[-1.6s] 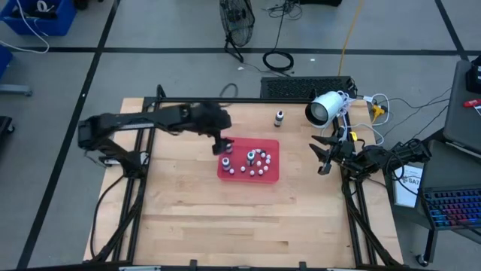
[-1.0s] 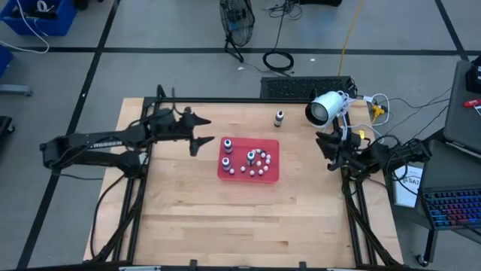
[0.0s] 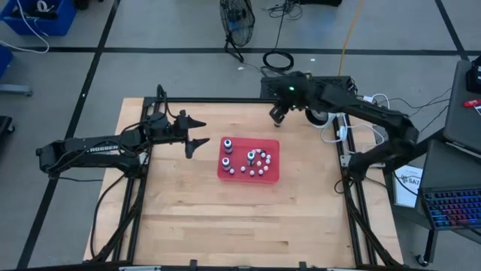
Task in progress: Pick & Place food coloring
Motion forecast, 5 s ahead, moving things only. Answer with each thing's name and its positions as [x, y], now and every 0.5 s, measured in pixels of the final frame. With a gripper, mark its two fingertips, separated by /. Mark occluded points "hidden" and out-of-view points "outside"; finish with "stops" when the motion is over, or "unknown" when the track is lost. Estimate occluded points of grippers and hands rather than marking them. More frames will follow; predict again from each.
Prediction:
small food coloring bottle: [279, 119] [279, 119] [279, 119] [279, 119] [279, 119] [279, 119] [279, 118] [275, 131] [272, 144] [270, 153] [270, 153]
robot's left gripper: [208, 124]/[211, 138] [208, 124]/[211, 138] [206, 109]/[209, 124] [196, 112]/[201, 125] [186, 122]/[191, 133] stops
robot's right gripper: [273, 99]/[277, 94] [278, 111]/[285, 104] [274, 116]/[282, 109] [274, 117]/[282, 109] [276, 119]/[285, 112] [274, 122]/[282, 115] [274, 120]/[279, 115] [273, 116]/[276, 112] [269, 147]/[271, 141] [269, 149]/[271, 143] [269, 152]/[271, 147]

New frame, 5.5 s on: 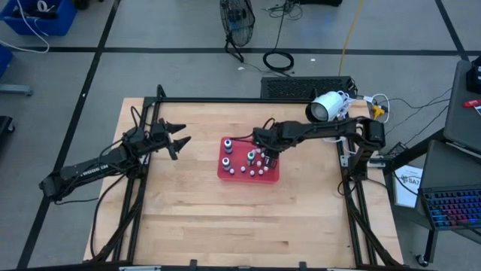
robot's right gripper: [269, 150]/[271, 145] [269, 150]/[271, 144] [269, 151]/[271, 146] [269, 154]/[272, 145] [278, 157]/[286, 143] [298, 142]/[309, 131] [296, 152]/[299, 139] [296, 163]/[297, 148] stops

